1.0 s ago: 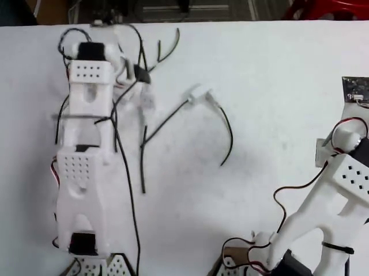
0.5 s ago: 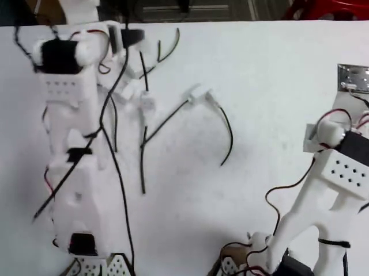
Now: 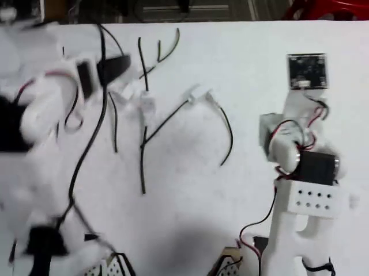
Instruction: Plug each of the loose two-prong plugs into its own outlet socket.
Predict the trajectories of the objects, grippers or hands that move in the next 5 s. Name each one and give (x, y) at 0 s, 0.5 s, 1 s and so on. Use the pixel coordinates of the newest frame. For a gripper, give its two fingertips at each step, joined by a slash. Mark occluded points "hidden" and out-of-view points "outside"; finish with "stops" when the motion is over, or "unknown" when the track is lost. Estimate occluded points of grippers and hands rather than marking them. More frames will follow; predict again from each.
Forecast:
left gripper: (64, 53)/(129, 57) (70, 110)/(129, 115) (76, 154)/(128, 161) (75, 161)/(120, 161) (76, 182)/(116, 177) (77, 192)/(97, 189) (78, 193)/(85, 192) stops
right gripper: (280, 124)/(285, 125) (240, 145)/(244, 144) (206, 162)/(211, 160) (198, 177)/(202, 175) (200, 196)/(204, 193) (204, 201)/(208, 199) stops

